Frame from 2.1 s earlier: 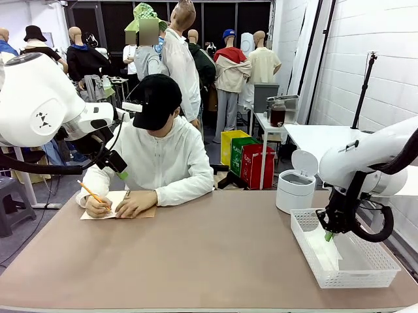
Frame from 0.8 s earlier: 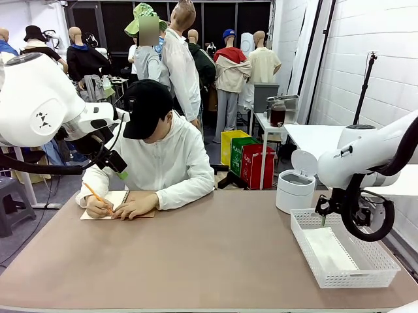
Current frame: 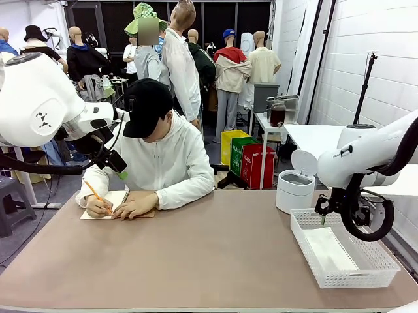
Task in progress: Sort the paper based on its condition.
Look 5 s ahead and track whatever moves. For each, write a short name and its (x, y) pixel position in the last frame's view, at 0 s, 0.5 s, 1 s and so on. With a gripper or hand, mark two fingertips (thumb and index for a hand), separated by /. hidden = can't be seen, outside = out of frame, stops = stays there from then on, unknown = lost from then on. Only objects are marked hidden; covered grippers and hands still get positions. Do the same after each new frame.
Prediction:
orange pencil: (98, 197) (96, 198) (97, 198) (93, 197) (93, 197) (91, 197) (89, 198) (90, 198) (90, 198) (87, 197) (87, 197)
hand on the left: (108, 207)/(108, 212) (106, 207)/(106, 213) (106, 207)/(107, 213) (104, 206)/(104, 212) (104, 206)/(104, 212) (103, 206)/(103, 212) (101, 207)/(101, 213) (101, 207)/(100, 213) stops
robot's right gripper: (354, 234)/(325, 225) (339, 219)/(312, 210) (316, 194)/(289, 192) (294, 187)/(274, 195) (296, 187)/(275, 194) (278, 170)/(262, 181) (274, 167)/(262, 178) (271, 165)/(262, 177) (272, 161)/(262, 172) (268, 155)/(259, 166) (268, 156)/(258, 167)

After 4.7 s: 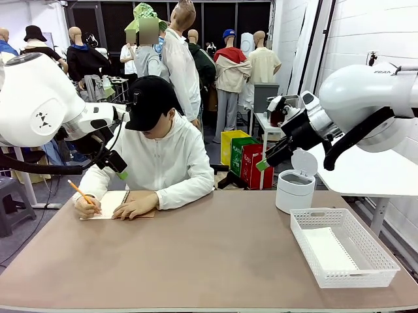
hand on the left: (97, 207)/(96, 213) (98, 208)/(98, 213) (98, 208)/(98, 214) (97, 208)/(97, 214) (96, 208)/(96, 215) (95, 207)/(96, 214) (94, 207)/(95, 214) (94, 207)/(94, 214) (91, 207)/(92, 213) stops
hand on the right: (121, 203)/(112, 217) (118, 199)/(109, 211) (116, 196)/(107, 207) stops

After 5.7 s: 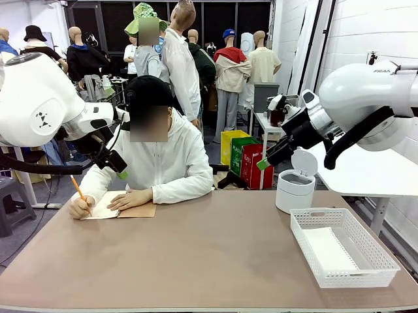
orange pencil: (82, 196) (82, 196) (81, 195) (81, 193) (87, 188) (122, 186) (163, 203) (172, 207) stops
hand on the left: (88, 207)/(88, 213) (87, 207)/(86, 213) (85, 206)/(84, 213) (84, 204)/(81, 211) (86, 195)/(80, 201) (105, 187)/(97, 192) (108, 208)/(98, 213) (111, 211)/(102, 216) (113, 208)/(108, 214) (115, 207)/(107, 215) (120, 205)/(108, 213)
hand on the right: (116, 196)/(107, 207) (116, 196)/(107, 207) (116, 196)/(107, 207) (116, 196)/(107, 207) (118, 193)/(110, 203) (132, 181)/(130, 189) (164, 195)/(168, 199) (159, 196)/(162, 201) (145, 192)/(147, 200) (133, 195)/(130, 206) (127, 201)/(120, 215)

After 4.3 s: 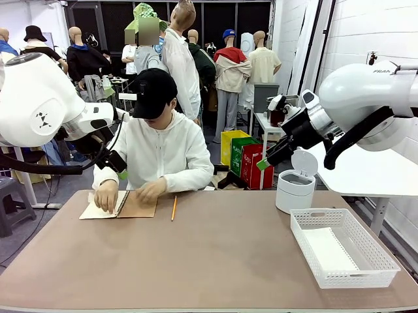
white notebook page: (104, 204) (104, 202) (108, 198) (123, 185) (131, 179) (136, 179) (141, 179) (145, 177) (148, 173) (147, 169) (142, 172)
hand on the left: (115, 207)/(111, 213) (115, 208)/(101, 217) (127, 202)/(119, 207) (146, 183)/(142, 188) (152, 173)/(148, 179) (144, 171)/(142, 176) (136, 168)/(137, 174) (132, 166)/(135, 172) (139, 165)/(141, 173) (144, 163)/(144, 173) (140, 166)/(147, 174)
hand on the right: (137, 190)/(137, 200) (127, 201)/(120, 215) (128, 202)/(120, 215) (128, 202)/(120, 216) (129, 202)/(120, 216) (142, 190)/(135, 205) (156, 178)/(150, 194) (161, 174)/(155, 186) (154, 174)/(146, 178) (150, 164)/(141, 169) (145, 166)/(135, 168)

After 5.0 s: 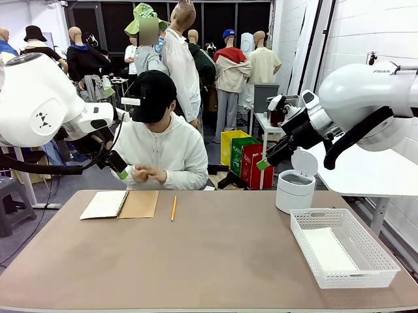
white notebook page: (142, 172) (139, 171) (142, 170) (137, 168) (137, 169) (152, 174) (173, 201) (175, 233) stops
hand on the left: (140, 166)/(147, 174) (138, 161)/(147, 175) (141, 158)/(139, 171) (133, 160)/(139, 166) (135, 161)/(138, 169) (131, 170)/(133, 182) (125, 179)/(124, 185) (127, 181)/(125, 189) stops
hand on the right: (145, 166)/(135, 168) (148, 162)/(134, 170) (147, 164)/(138, 171) (140, 161)/(130, 165) (138, 158)/(129, 163) (150, 163)/(146, 168) (164, 200)/(170, 206) (159, 220)/(174, 226) (176, 188)/(184, 195) (179, 182)/(185, 189) (178, 183)/(184, 189)
robot's right gripper: (268, 156)/(259, 167) (268, 156)/(259, 167) (268, 156)/(259, 167) (268, 156)/(259, 167) (268, 156)/(259, 167) (268, 156)/(259, 167) (268, 156)/(259, 167) (268, 156)/(259, 167) (268, 156)/(259, 167) (268, 156)/(259, 167) (253, 161)/(245, 173)

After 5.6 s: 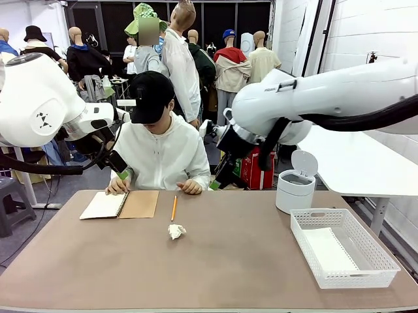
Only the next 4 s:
hand on the right: (178, 184)/(183, 190) (178, 184)/(183, 190) (165, 186)/(169, 191) outside outside outside outside outside outside
robot's right gripper: (219, 173)/(213, 188) (214, 175)/(208, 190) (209, 180)/(204, 195) (192, 198)/(189, 213) (185, 205)/(183, 220) (185, 208)/(182, 222) (181, 217)/(178, 231) (178, 222)/(175, 237) (177, 225)/(175, 240)

